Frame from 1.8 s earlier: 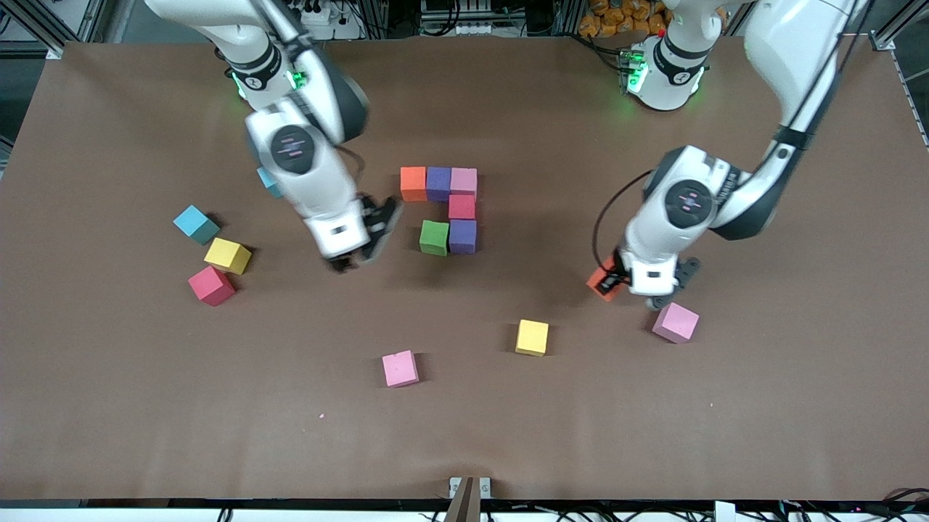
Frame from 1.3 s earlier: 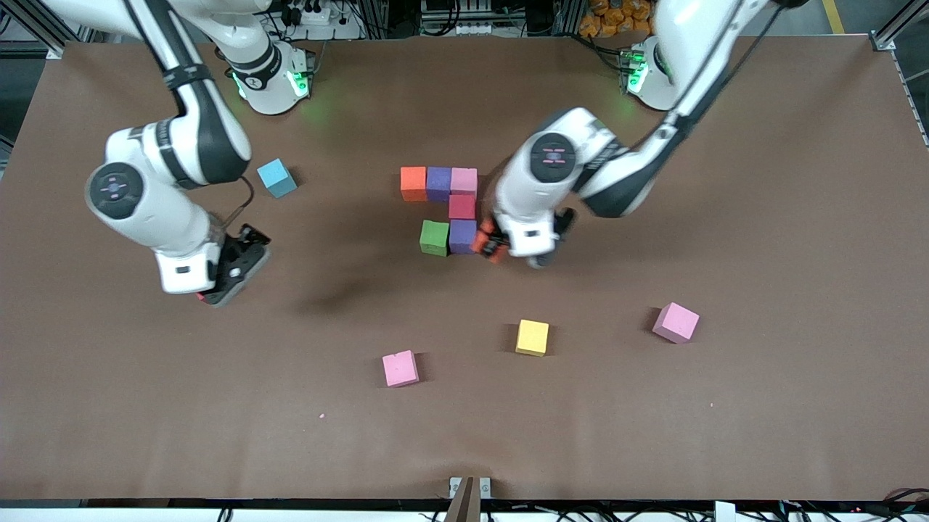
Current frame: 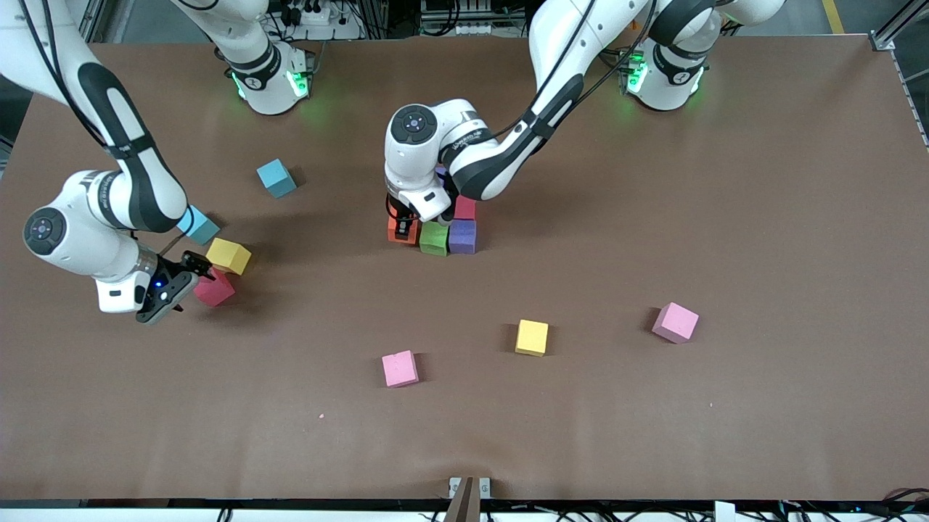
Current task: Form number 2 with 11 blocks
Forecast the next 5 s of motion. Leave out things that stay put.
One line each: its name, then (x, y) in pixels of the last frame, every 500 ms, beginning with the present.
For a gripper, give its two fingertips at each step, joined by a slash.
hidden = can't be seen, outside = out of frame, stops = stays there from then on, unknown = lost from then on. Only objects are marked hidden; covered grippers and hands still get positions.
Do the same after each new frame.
red block: (212, 286) (218, 284) (216, 284) (216, 284) (215, 285) (224, 287) (279, 285) (333, 283) (367, 276) (401, 270) (408, 265)
robot's left gripper: (402, 235)/(406, 213) (405, 234)/(408, 212) (414, 244)/(417, 222) (414, 244)/(417, 223) (409, 245)/(414, 211) (445, 272)/(450, 235) (511, 322)/(517, 282) (566, 334)/(572, 293) (648, 328)/(659, 288) (697, 327)/(714, 292) (674, 337)/(686, 302)
robot's right gripper: (180, 307)/(211, 279) (194, 296)/(227, 277) (190, 302)/(223, 282) (189, 300)/(222, 280) (190, 297)/(223, 279) (199, 299)/(220, 287) (246, 309)/(269, 297) (320, 291)/(344, 284) (367, 282)/(391, 280) (387, 274)/(410, 275) (397, 269)/(419, 272)

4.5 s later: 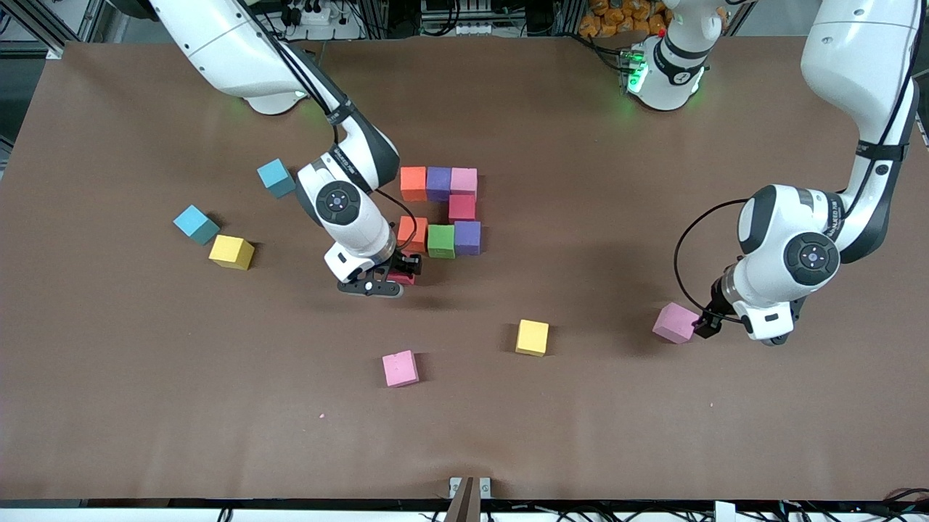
pink block: (675, 323) (675, 323) (675, 323) (675, 322) (677, 320) (679, 318) (661, 322) (618, 321) (636, 323) (667, 327) (669, 327)
robot's left gripper: (697, 326)/(714, 291) (674, 337)/(687, 302) (666, 334)/(678, 299) (670, 334)/(682, 299) (671, 334)/(683, 299) (673, 331)/(681, 304) (661, 337)/(671, 316) (601, 333)/(616, 312) (626, 336)/(637, 313) (668, 344)/(676, 319) (664, 342)/(671, 318)
robot's right gripper: (387, 274)/(410, 275) (397, 269)/(419, 272) (396, 269)/(419, 272) (396, 269)/(419, 271) (396, 269)/(419, 271) (389, 268)/(422, 271) (389, 280)/(424, 283) (361, 322)/(402, 317) (357, 364)/(398, 351) (368, 379)/(408, 365) (373, 384)/(411, 370)

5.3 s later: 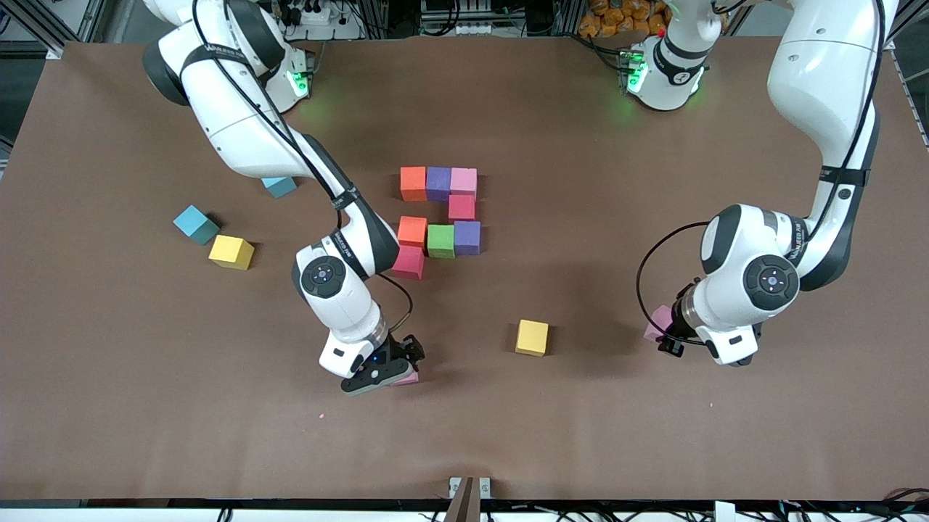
pink block: (401, 368) (401, 368) (400, 368) (399, 368) hidden hidden (400, 303) (404, 295) (406, 286) stops
robot's right gripper: (376, 384)/(414, 370) (382, 381)/(420, 367) (374, 384)/(411, 370) (386, 383)/(410, 373) (374, 358)/(398, 351) (368, 325)/(392, 322) (388, 311)/(411, 310) (388, 303)/(410, 303) (394, 293)/(416, 294) stops

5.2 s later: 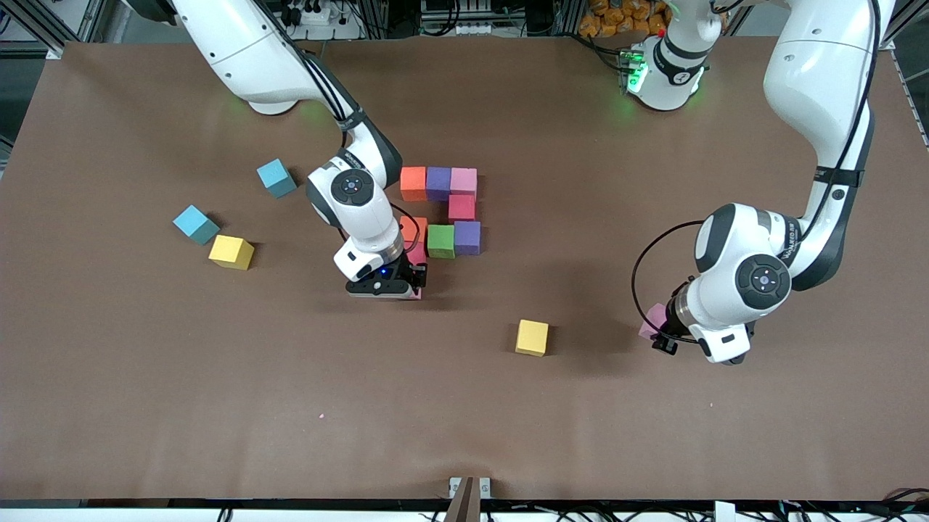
pink block: (660, 323) (653, 322) (631, 316) (571, 309) (511, 302) (480, 296) (455, 291) (441, 289) stops
robot's left gripper: (656, 339)/(664, 315) (648, 338)/(657, 314) (627, 332)/(634, 308) (584, 323)/(585, 297) (514, 312)/(512, 287) (457, 304)/(456, 282) (442, 301)/(442, 279) (440, 299)/(440, 279) stops
robot's right gripper: (393, 293)/(415, 293) (398, 293)/(420, 293) (387, 293)/(424, 293) (373, 298)/(413, 299) (302, 277)/(348, 284) (199, 248)/(252, 251) (88, 210)/(147, 214) (24, 186)/(85, 192) outside/(61, 181) (15, 167)/(77, 172) (12, 172)/(75, 174)

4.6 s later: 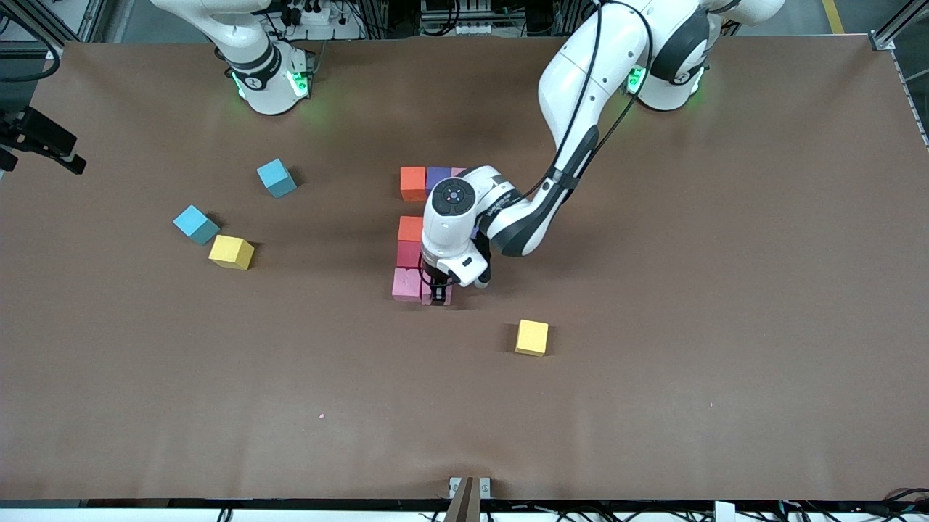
yellow block: (531, 338) (531, 338) (531, 338) (531, 338) (531, 338) (531, 338) (531, 338) (531, 338) (532, 337) (520, 326) (490, 308)
robot's left gripper: (435, 300)/(435, 279) (435, 302)/(435, 275) (438, 305)/(437, 270) (448, 299)/(448, 261) (516, 338)/(522, 297) (531, 337)/(542, 299) (538, 352)/(540, 312) (534, 352)/(535, 313) (535, 353)/(536, 314) (533, 348)/(534, 323) (495, 325)/(497, 301)
robot's right gripper: (18, 166)/(81, 169) (10, 174)/(73, 176) (13, 181)/(74, 183) (2, 179)/(65, 182) outside/(50, 180) outside/(41, 179) outside/(39, 178) outside/(37, 178) outside/(19, 175) outside/(9, 173) outside/(35, 177)

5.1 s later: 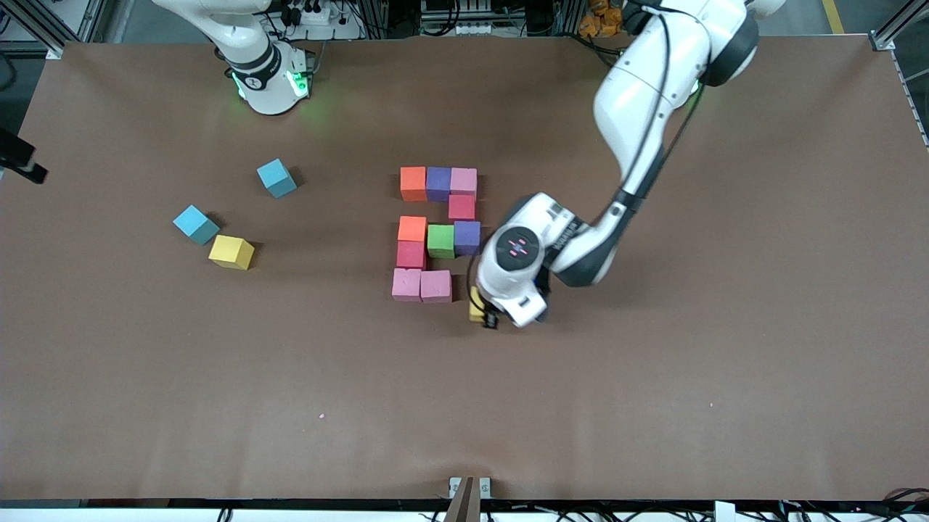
yellow block: (485, 304) (463, 286) stops
robot's left gripper: (486, 318)/(488, 294) (465, 298)/(468, 275) (467, 299)/(469, 276) (468, 298)/(470, 275) (468, 298)/(470, 275) (465, 296)/(468, 273) (465, 303)/(469, 268) (481, 299)/(486, 259) (579, 328)/(587, 283) (708, 324)/(725, 277) (723, 250)/(751, 210)
robot's right gripper: outside/(44, 179) (6, 186)/(70, 188) (6, 186)/(70, 188) (2, 186)/(66, 188) stops

